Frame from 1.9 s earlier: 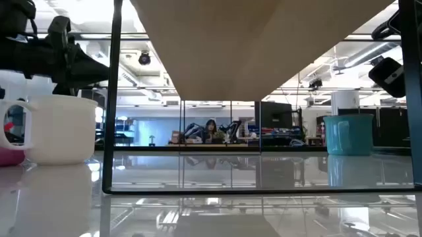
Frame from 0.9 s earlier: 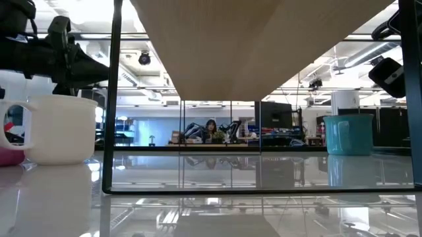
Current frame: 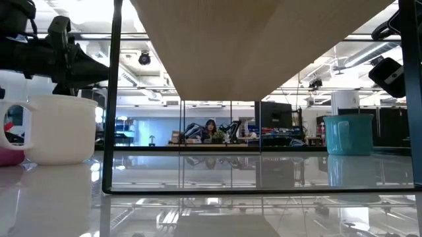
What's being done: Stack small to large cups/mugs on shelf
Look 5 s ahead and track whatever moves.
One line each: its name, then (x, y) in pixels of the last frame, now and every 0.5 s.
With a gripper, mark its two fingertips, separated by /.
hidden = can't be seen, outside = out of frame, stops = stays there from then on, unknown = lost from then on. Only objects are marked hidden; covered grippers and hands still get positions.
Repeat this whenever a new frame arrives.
left gripper: (113, 71)/(112, 76) (113, 71)/(112, 76) (111, 57)/(110, 64) (109, 43)/(108, 51) (107, 28)/(105, 38) (118, 19)/(118, 27) (116, 37)/(116, 39) (80, 79)/(83, 75) (61, 92)/(73, 87) (51, 97)/(62, 90) (51, 120)/(58, 113)
right gripper: (372, 38)/(373, 34) (343, 40)/(345, 36) outside outside outside outside outside outside outside outside outside

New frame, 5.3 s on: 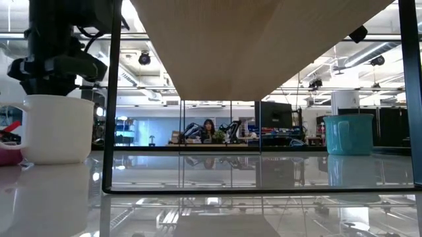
large white mug: (50, 130) (120, 51) hidden hidden hidden hidden hidden hidden hidden hidden hidden
left gripper: (50, 133)/(56, 128) (117, 52)/(120, 50) outside outside outside outside outside outside outside outside outside

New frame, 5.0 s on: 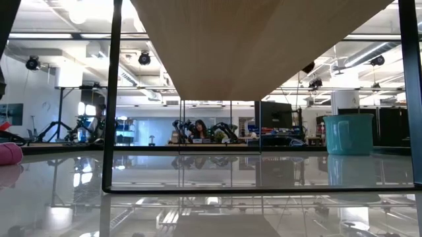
right gripper: outside outside outside (369, 116)/(382, 117) (367, 123)/(381, 124) (361, 127)/(373, 126) (356, 130)/(366, 129) (356, 130)/(362, 130) (363, 123)/(368, 123) (364, 123)/(372, 122) (360, 128)/(371, 127)

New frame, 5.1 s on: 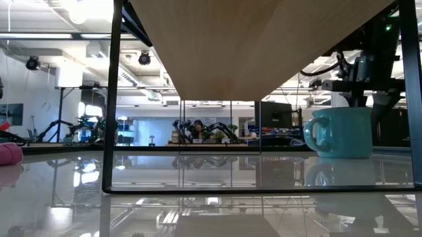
teal mug: (341, 132) (338, 132) (340, 93) (318, 51) hidden hidden hidden hidden hidden hidden hidden
left gripper: outside outside outside outside (179, 17)/(183, 36) (165, 15)/(169, 36) (155, 15)/(160, 37) (155, 18)/(161, 40) (158, 18)/(163, 41) stops
right gripper: (359, 129)/(371, 128) (359, 128)/(364, 127) (359, 83)/(365, 82) (338, 40)/(342, 39) outside outside outside outside outside outside outside

